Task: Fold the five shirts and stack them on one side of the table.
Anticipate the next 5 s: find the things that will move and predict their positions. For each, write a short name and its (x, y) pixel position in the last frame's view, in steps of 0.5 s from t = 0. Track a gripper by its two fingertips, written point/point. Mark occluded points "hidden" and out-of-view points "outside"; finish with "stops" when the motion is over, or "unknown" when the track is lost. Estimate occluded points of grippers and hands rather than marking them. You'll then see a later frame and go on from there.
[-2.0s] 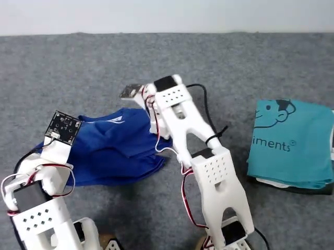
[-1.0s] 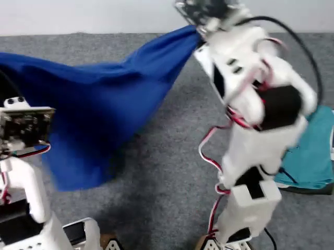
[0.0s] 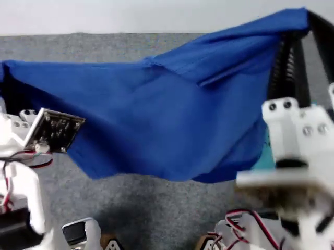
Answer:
blue printed T-shirt: (165, 106) (156, 113) (146, 120) (137, 128) (137, 113) (143, 134) (145, 143) (145, 148) (144, 153) stops
left gripper: (5, 66)/(1, 68) (15, 70)/(11, 70) (26, 74)/(22, 73) (36, 78)/(32, 76) (49, 55)/(45, 54) (64, 97)/(67, 99) (65, 126)/(68, 129) (63, 143)/(66, 145) (55, 146)/(59, 151) (47, 143)/(54, 153) (62, 154)/(71, 164)
right gripper: (295, 25)/(306, 14) (266, 34)/(275, 25) (237, 42)/(243, 36) (208, 51)/(211, 47) (201, 34)/(205, 31) (207, 71)/(210, 68) (211, 99)/(215, 96) (214, 143)/(217, 141) (213, 172)/(218, 169) (208, 175)/(219, 168) (203, 159)/(214, 151)

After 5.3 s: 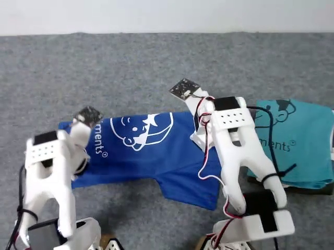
blue printed T-shirt: (144, 153) (144, 153) (144, 153) (144, 153) (144, 153) (144, 153) (144, 153) (140, 150) (138, 148) stops
left gripper: (74, 163)/(82, 172) (73, 173)/(81, 180) (113, 170)/(120, 180) (163, 165)/(169, 177) (174, 174)/(178, 183) (184, 182)/(187, 189) (195, 191)/(196, 195) (179, 165)/(182, 168) (165, 144)/(168, 148) (156, 132)/(165, 141) (176, 153)/(181, 164)
right gripper: (200, 148)/(211, 140) (200, 151)/(211, 144) (227, 146)/(239, 139) (261, 138)/(274, 132) (267, 144)/(280, 139) (272, 150)/(285, 146) (278, 156)/(291, 154) stops

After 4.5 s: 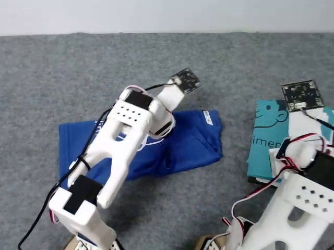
blue printed T-shirt: (138, 147) (138, 147) (138, 147) (138, 147) (138, 147) (138, 147) (140, 147) (142, 147) stops
left gripper: (156, 132)/(165, 141) (176, 153)/(181, 164) (159, 158)/(164, 165) (158, 163)/(162, 167) (157, 164)/(160, 167) (159, 158)/(162, 161) (160, 156)/(163, 158) (160, 155)/(163, 157) (165, 155)/(168, 157) (171, 154)/(174, 157) (169, 152)/(172, 154)
right gripper: (278, 156)/(291, 154) (278, 156)/(291, 154) (278, 156)/(291, 154) (279, 156)/(292, 154) (258, 147)/(269, 146) (229, 140)/(237, 140) (219, 140)/(224, 141) (220, 145)/(224, 146) stops

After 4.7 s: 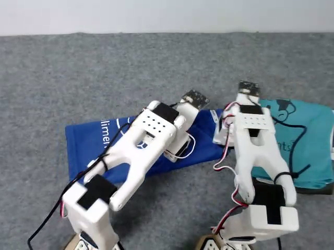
blue printed T-shirt: (145, 147) (145, 147) (145, 147) (145, 147) (145, 147) (145, 147) (145, 147) (138, 147) (134, 146) (150, 142) (164, 137)
left gripper: (173, 154)/(176, 157) (165, 150)/(169, 153) (158, 147)/(161, 149) (144, 141)/(148, 143) (110, 133)/(117, 135) (92, 142)/(103, 145) (74, 152)/(89, 154) (69, 146)/(79, 148) (78, 137)/(82, 138) (126, 130)/(131, 132) (160, 127)/(164, 130)
right gripper: (222, 145)/(226, 146) (221, 145)/(226, 146) (221, 146)/(225, 147) (222, 144)/(226, 145) (229, 137)/(234, 138) (241, 145)/(246, 146) (253, 153)/(258, 154) (256, 155)/(261, 156) (257, 157)/(262, 158) (255, 158)/(260, 159) (255, 158)/(259, 159)

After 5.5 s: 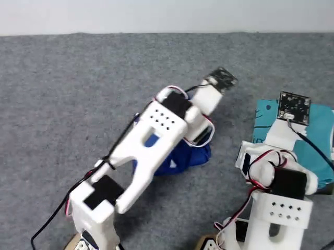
blue printed T-shirt: (171, 142) (172, 144) (172, 147) (172, 149) (172, 149) (172, 149) (172, 149) (172, 149) (171, 143) stops
left gripper: (190, 134)/(194, 137) (170, 147)/(174, 151) (150, 160)/(155, 164) (132, 159)/(138, 163) (117, 137)/(124, 141) (88, 138)/(96, 141) (53, 146)/(60, 147) (56, 151)/(64, 152) stops
right gripper: (252, 161)/(257, 162) (252, 161)/(257, 162) (252, 161)/(257, 162) (248, 158)/(253, 159) (239, 150)/(244, 151) (219, 137)/(229, 136) (202, 120)/(216, 119) (200, 120)/(208, 119) (198, 113)/(205, 111) (192, 121)/(203, 119) (190, 127)/(200, 125)

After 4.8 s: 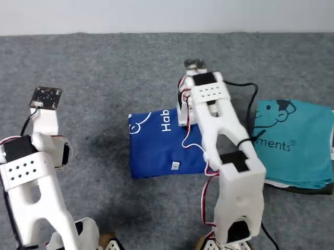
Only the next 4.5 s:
blue printed T-shirt: (171, 143) (173, 142) (176, 137) (179, 130) (182, 123) (182, 123) (182, 123) (182, 120) (186, 121) (216, 119)
right gripper: (188, 126)/(201, 123) (193, 129)/(200, 128) (196, 124)/(199, 123) (197, 114)/(199, 111) (193, 109)/(198, 103) (182, 110)/(194, 111) (175, 114)/(189, 120) (180, 117)/(186, 120) (187, 116)/(191, 117) (214, 106)/(218, 106)

